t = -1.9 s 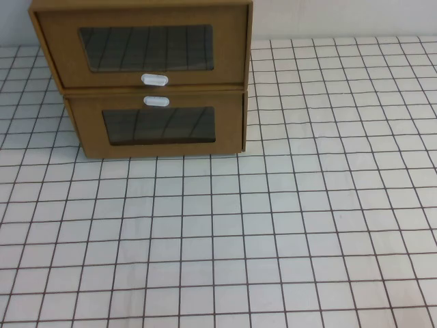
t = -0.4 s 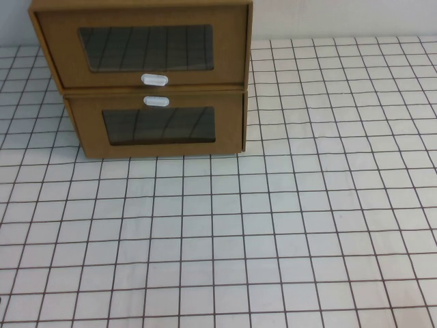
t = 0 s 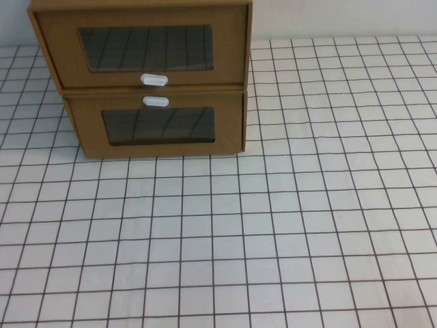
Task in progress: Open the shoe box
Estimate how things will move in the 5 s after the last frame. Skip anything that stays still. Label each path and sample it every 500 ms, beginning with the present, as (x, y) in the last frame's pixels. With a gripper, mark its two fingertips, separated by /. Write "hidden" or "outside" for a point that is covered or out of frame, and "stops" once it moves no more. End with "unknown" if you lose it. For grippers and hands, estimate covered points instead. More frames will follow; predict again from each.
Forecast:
brown cardboard shoe box drawer: (147, 46) (147, 46) (147, 46) (147, 46) (147, 46) (147, 46) (147, 46) (147, 47) (148, 51) (149, 54) (149, 56)
right gripper: outside outside outside outside outside outside outside outside (266, 156)/(262, 162) (193, 125)/(188, 138) (167, 100)/(162, 120)

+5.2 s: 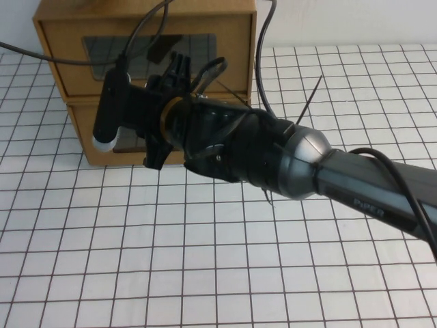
right gripper: (157, 90)/(152, 113) (161, 86)/(157, 107) (158, 82)/(154, 102) (160, 81)/(156, 101) (163, 80)/(157, 99) (160, 80)/(156, 99) (159, 81)/(156, 98) (157, 80)/(155, 96) (160, 81)/(158, 98) (165, 81)/(161, 100) (167, 82)/(163, 102)

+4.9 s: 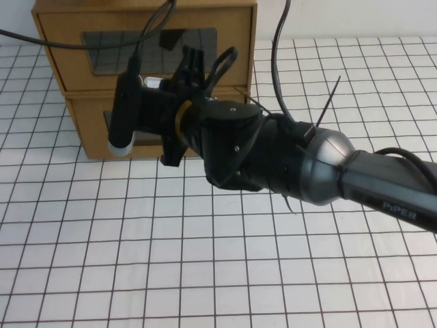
brown cardboard shoe box drawer: (150, 50) (150, 53) (151, 57) (151, 57) (148, 55) (145, 54) (150, 57) (157, 70) (158, 91) (163, 111) (161, 119)
right gripper: (168, 82)/(163, 102) (165, 82)/(162, 101) (162, 83)/(160, 99) (163, 83)/(161, 98) (160, 81)/(158, 94) (157, 80)/(156, 90) (160, 84)/(160, 93) (169, 108)/(168, 116) (175, 152)/(174, 161) (184, 196)/(183, 206) (237, 170)/(230, 187)

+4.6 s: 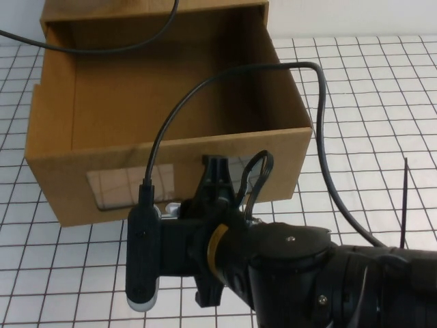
brown cardboard shoe box drawer: (164, 115) (160, 120) (156, 125) stops
right gripper: (186, 205)/(184, 215) (250, 162)/(242, 181) (315, 118)/(299, 147) outside outside outside outside outside outside outside outside

